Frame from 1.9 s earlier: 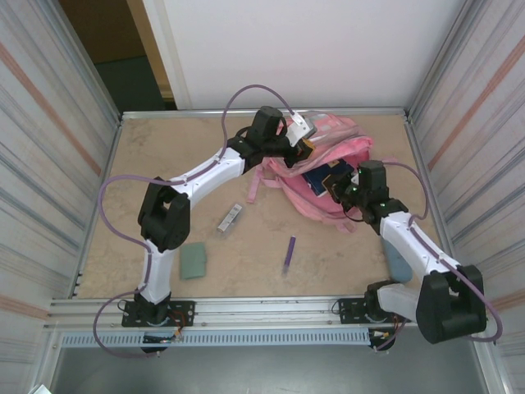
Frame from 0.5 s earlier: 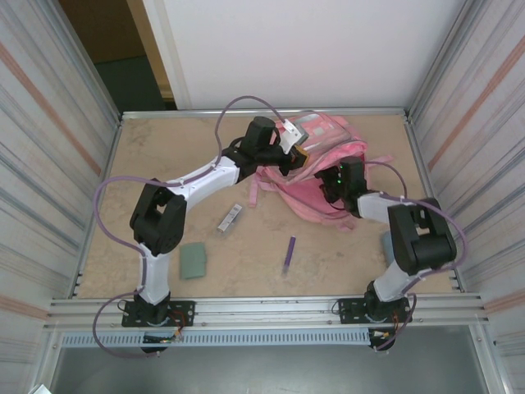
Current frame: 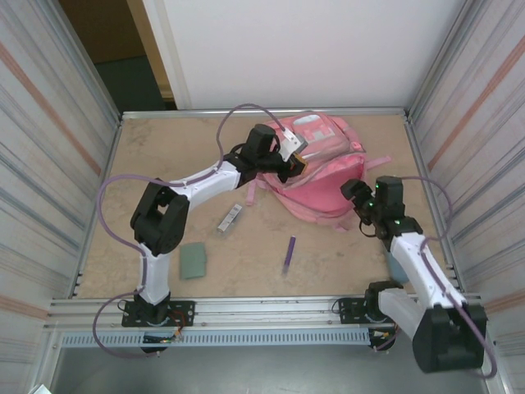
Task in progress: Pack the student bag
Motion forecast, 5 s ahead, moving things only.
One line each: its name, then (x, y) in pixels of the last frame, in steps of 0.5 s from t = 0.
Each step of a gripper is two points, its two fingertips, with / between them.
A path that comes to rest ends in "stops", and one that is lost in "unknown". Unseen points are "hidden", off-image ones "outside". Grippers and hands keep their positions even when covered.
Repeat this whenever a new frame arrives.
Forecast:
pink backpack: (312, 167) (307, 167) (307, 167) (308, 167) (307, 165) (306, 162) (305, 164) (291, 165) (290, 166) (293, 166) (296, 166)
robot's left gripper: (308, 163)/(308, 163) (313, 191)/(313, 191) (308, 193)/(312, 202) (259, 162)/(275, 169) (242, 173)/(259, 170) (247, 161)/(262, 155) (262, 160)/(263, 159) (248, 181)/(248, 181) (258, 183)/(258, 183) (263, 182)/(263, 182) (264, 180)/(264, 180)
robot's right gripper: (344, 186)/(355, 202) (363, 190)/(378, 204) (340, 190)/(358, 200) (311, 189)/(329, 194) (301, 191)/(316, 195) (298, 186)/(312, 189) (298, 188)/(312, 190) (293, 182)/(306, 185) (297, 185)/(316, 187) (272, 222)/(283, 222) (279, 204)/(284, 206)

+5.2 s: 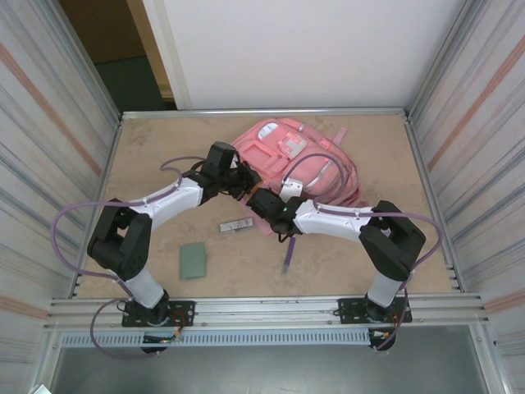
small white and grey case: (235, 226) (235, 225) (226, 214) stops
robot's left gripper: (264, 180)/(264, 180) (256, 181)/(256, 181) (253, 167)/(257, 162) (246, 192)/(256, 183) (267, 201)/(273, 196) (263, 179)/(264, 179) (238, 183)/(248, 175) (260, 199)/(268, 192) (258, 182)/(258, 182) (255, 187)/(255, 187) (256, 190)/(256, 190)
robot's right gripper: (283, 205)/(283, 205) (291, 219)/(291, 219) (303, 226)/(304, 226) (285, 217)/(285, 217) (275, 222)/(276, 222) (301, 216)/(301, 216) (281, 214)/(281, 214) (270, 213)/(270, 213) (303, 209)/(303, 209) (334, 206)/(334, 206) (339, 199)/(339, 200)

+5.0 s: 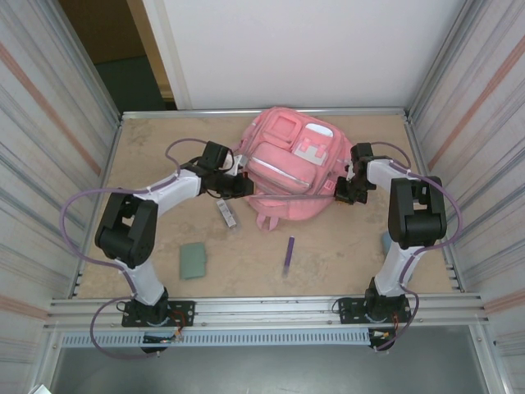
pink backpack: (295, 163) (293, 167) (291, 171) (291, 171) (291, 172) (291, 171) (292, 170) (291, 173) stops
robot's left gripper: (256, 190)/(256, 190) (253, 194)/(253, 194) (248, 198)/(253, 198) (280, 183)/(289, 195) (297, 193)/(309, 206) (299, 193)/(300, 193) (302, 184)/(303, 185) (307, 181)/(307, 182) (307, 183)/(307, 183) (313, 178)/(313, 178) (312, 168)/(329, 176)
robot's right gripper: (339, 199)/(339, 200) (342, 200)/(344, 200) (346, 197)/(354, 197) (359, 174)/(374, 177) (365, 173)/(383, 183) (341, 182)/(356, 191) (323, 171)/(332, 181) (324, 170)/(326, 173) (328, 173)/(329, 174) (330, 175)/(335, 180) (334, 177)/(340, 181)

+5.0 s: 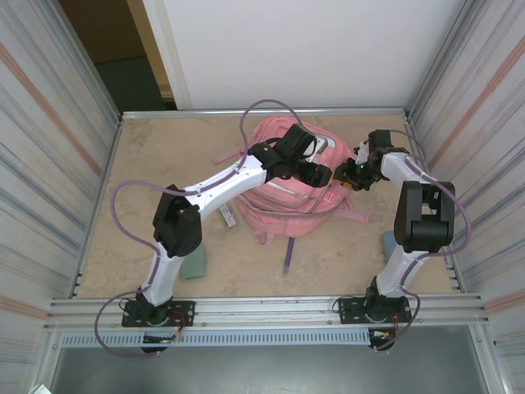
robot's left gripper: (312, 168)/(329, 176) (299, 187)/(315, 194) (304, 184)/(305, 184) (301, 178)/(302, 178) (304, 179)/(304, 179) (305, 178)/(305, 178) (310, 180)/(310, 180) (311, 174)/(311, 174) (312, 168)/(313, 168) (299, 172)/(311, 172) (307, 195)/(322, 198)
robot's right gripper: (334, 177)/(340, 181) (334, 175)/(341, 180) (329, 177)/(339, 177) (320, 192)/(326, 185) (322, 189)/(323, 187) (326, 191)/(326, 191) (331, 195)/(331, 195) (315, 203)/(315, 203) (300, 208)/(301, 208) (323, 193)/(335, 198) (329, 185)/(339, 196)

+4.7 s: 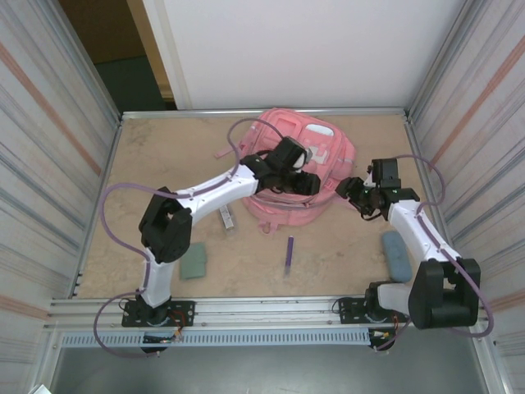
pink backpack: (296, 167) (296, 167) (296, 168) (295, 168) (295, 168) (300, 169) (304, 176) (304, 176) (304, 176) (308, 176) (312, 176)
robot's left gripper: (305, 185)/(319, 186) (304, 199)/(318, 202) (310, 203)/(310, 203) (309, 200)/(309, 200) (304, 200)/(304, 200) (291, 195)/(291, 195) (317, 196)/(317, 196) (320, 194)/(320, 195) (313, 195)/(313, 195) (288, 191)/(288, 191) (319, 193)/(319, 193)
robot's right gripper: (337, 189)/(348, 198) (328, 185)/(336, 196) (322, 183)/(329, 194) (311, 186)/(318, 197) (315, 188)/(316, 189) (327, 169)/(331, 182) (320, 184)/(326, 203) (321, 191)/(324, 205) (318, 199)/(318, 199) (327, 187)/(330, 199) (320, 193)/(324, 208)

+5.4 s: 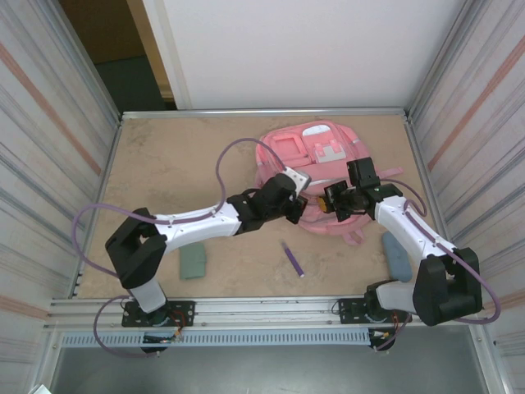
green wallet: (193, 260) (193, 260) (193, 260) (193, 260) (193, 260) (193, 260) (211, 256) (218, 255) (220, 254) (243, 222) (331, 168)
robot's left gripper: (306, 198)/(306, 198) (265, 173)/(265, 173) (268, 172)/(279, 184) (267, 176)/(280, 187) (209, 214)/(230, 213) (183, 260)/(205, 254) (201, 263)/(218, 257) (203, 250)/(213, 244) (213, 259)/(216, 257) (216, 235)/(223, 232) (281, 190)/(289, 207)
robot's right gripper: (319, 202)/(319, 202) (315, 201)/(315, 201) (318, 200)/(326, 215) (316, 203)/(333, 212) (336, 201)/(360, 211) (308, 206)/(331, 211) (264, 224)/(282, 227) (225, 248)/(237, 250) (220, 252)/(229, 254) (229, 246)/(232, 247) (327, 169)/(330, 171)

